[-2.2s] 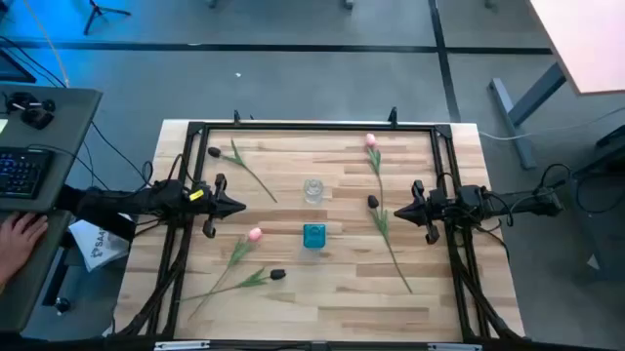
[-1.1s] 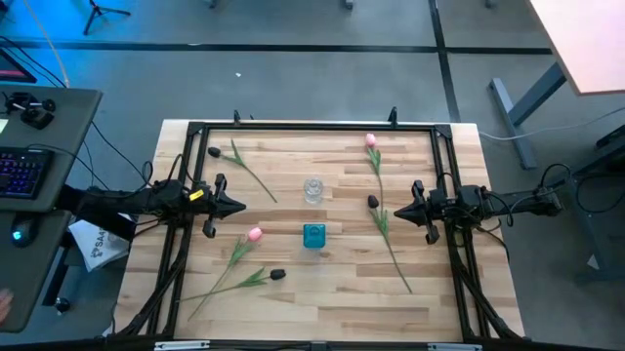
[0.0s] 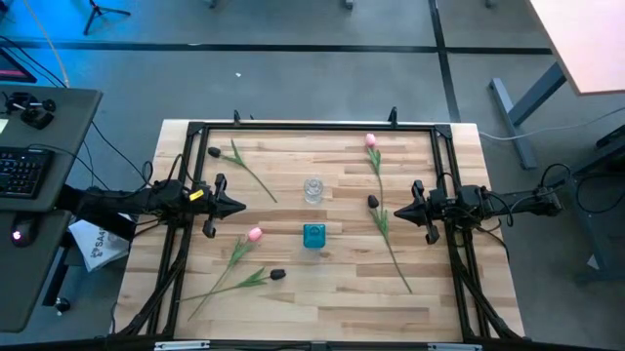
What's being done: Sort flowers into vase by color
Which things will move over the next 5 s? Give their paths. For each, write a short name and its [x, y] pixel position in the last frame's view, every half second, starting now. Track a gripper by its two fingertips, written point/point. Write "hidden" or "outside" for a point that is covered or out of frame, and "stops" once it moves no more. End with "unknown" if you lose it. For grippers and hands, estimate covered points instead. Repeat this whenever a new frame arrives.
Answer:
robot's right gripper: [395, 214]/[395, 214] [395, 214]/[395, 214] [395, 214]/[395, 214] [395, 214]/[395, 214] [395, 214]/[395, 214] [395, 214]/[395, 214] [397, 209]/[397, 209] [406, 164]/[406, 164] [375, 162]/[375, 162] [374, 168]/[382, 165] [371, 171]/[381, 167]

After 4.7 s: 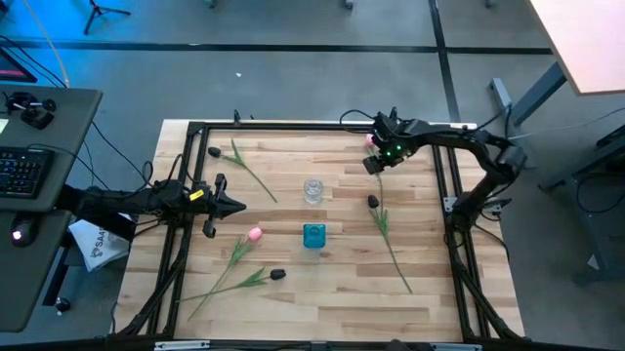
pink tulip: [376, 167] [375, 162] [362, 139] [326, 129] [321, 132] [316, 136] [313, 139] [327, 152] [334, 154] stops
robot's left gripper: [246, 208]/[246, 208] [246, 208]/[246, 208] [246, 208]/[246, 208] [246, 208]/[246, 208] [246, 208]/[246, 208] [246, 208]/[246, 208] [246, 208]/[246, 208] [246, 208]/[246, 208] [246, 208]/[246, 208] [246, 203]/[246, 203] [233, 188]/[233, 188]
robot's right gripper: [373, 171]/[384, 167] [375, 169]/[381, 166] [363, 131]/[363, 131] [321, 132]/[321, 132] [314, 127]/[314, 127] [312, 134]/[312, 134] [312, 140]/[312, 139] [325, 157]/[328, 143] [358, 168]/[360, 151] [375, 169]/[380, 154] [368, 171]/[375, 160]

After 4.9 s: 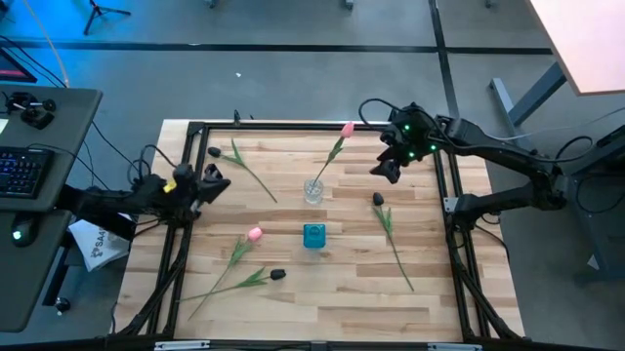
pink tulip: [231, 263] [231, 263] [231, 263] [231, 263] [231, 263] [231, 263] [231, 263] [233, 251] [273, 193] [304, 148] [312, 142]
robot's left gripper: [231, 182]/[231, 182] [240, 225]/[238, 227] [229, 259]/[230, 261] [225, 278]/[227, 280] [225, 261]/[228, 265] [224, 256]/[231, 265] [227, 261]/[234, 269] [231, 254]/[232, 255] [272, 198]/[272, 198] [309, 145]/[309, 145] [315, 145]/[315, 145]
robot's right gripper: [371, 172]/[378, 161] [362, 167]/[370, 157] [385, 188]/[389, 174] [388, 196]/[390, 182] [388, 215]/[391, 202] [398, 222]/[402, 207] [399, 216]/[405, 200] [397, 211]/[402, 194] [397, 200]/[405, 184] stops

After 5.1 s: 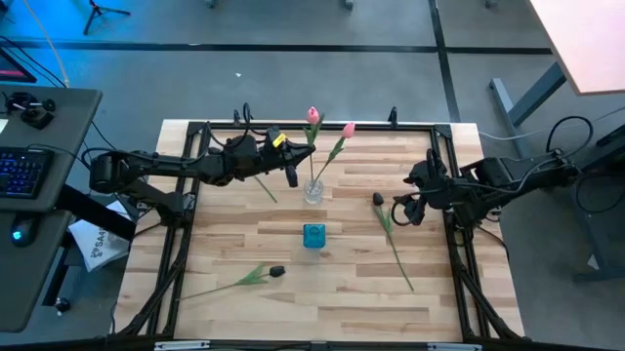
pink tulip: [312, 142] [309, 156] [303, 164] [297, 164] stops
black tulip: [240, 166] [240, 166] [240, 166] [240, 166] [240, 166] [240, 166] [240, 166] [238, 165] [237, 144] [240, 139] [271, 174]
robot's left gripper: [315, 147]/[315, 147] [316, 157]/[316, 157] [301, 161]/[305, 170] [265, 170]/[271, 179] [231, 178]/[242, 181] [234, 167]/[245, 166] [237, 170]/[247, 166] [238, 172]/[241, 170] [240, 149]/[240, 149] [249, 150]/[249, 150] [277, 187]/[277, 187]
robot's right gripper: [395, 198]/[404, 182] [396, 195]/[406, 179] [397, 195]/[407, 179] [396, 195]/[407, 179] [396, 191]/[407, 175] [395, 187]/[407, 172] [395, 187]/[407, 172] [391, 189]/[403, 173] [384, 186]/[396, 169] [382, 178]/[395, 162] [376, 175]/[389, 160]

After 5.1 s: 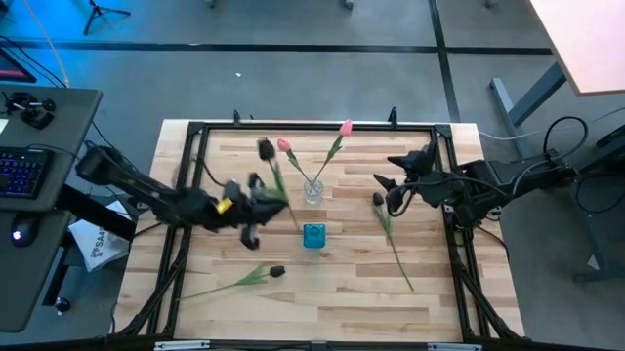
black tulip: [279, 182] [295, 193] [301, 191] [306, 190] [309, 199] [307, 200] [300, 199] [291, 205] stops
robot's left gripper: [289, 200]/[289, 200] [306, 211]/[306, 211] [312, 207]/[312, 207] [313, 208]/[313, 210] [313, 210]/[314, 222] [303, 203]/[304, 218] [276, 190]/[278, 203] [271, 180]/[275, 190] [268, 177]/[272, 187] [254, 167]/[257, 177] [254, 167]/[257, 177]
robot's right gripper: [375, 174]/[388, 159] [375, 173]/[388, 158] [375, 173]/[388, 158] [375, 173]/[388, 158] [374, 176]/[387, 160] [374, 176]/[387, 160] [375, 177]/[387, 162] [387, 229]/[399, 221] [385, 235]/[398, 227] [385, 233]/[399, 227] [389, 227]/[390, 226]

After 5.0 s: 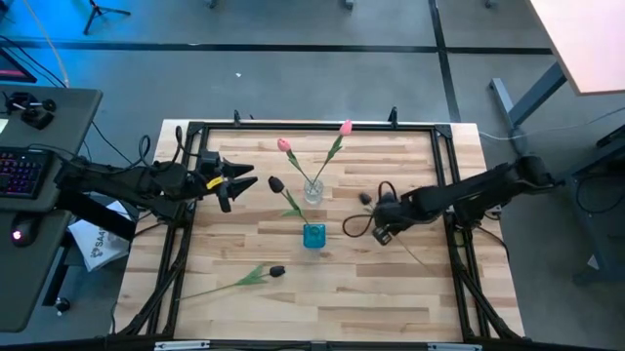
black tulip: [389, 228] [355, 206] [336, 185] [325, 188] [317, 192] [321, 197] [326, 202] [329, 206] stops
robot's left gripper: [254, 167]/[257, 177] [252, 164]/[256, 174] [252, 163]/[256, 172] [251, 163]/[256, 173] [251, 165]/[256, 173] [251, 164]/[255, 172] [255, 179]/[258, 186] [249, 246]/[252, 256] [242, 272]/[243, 286] [242, 274]/[243, 285] [238, 276]/[238, 277]
robot's right gripper: [389, 227]/[390, 226] [345, 223]/[345, 223] [336, 187]/[336, 187] [316, 191]/[316, 191] [316, 197]/[316, 196] [322, 210]/[325, 193] [348, 213]/[351, 193] [385, 197]/[394, 181] [387, 198]/[397, 184] [387, 198]/[397, 183] [388, 192]/[398, 178]

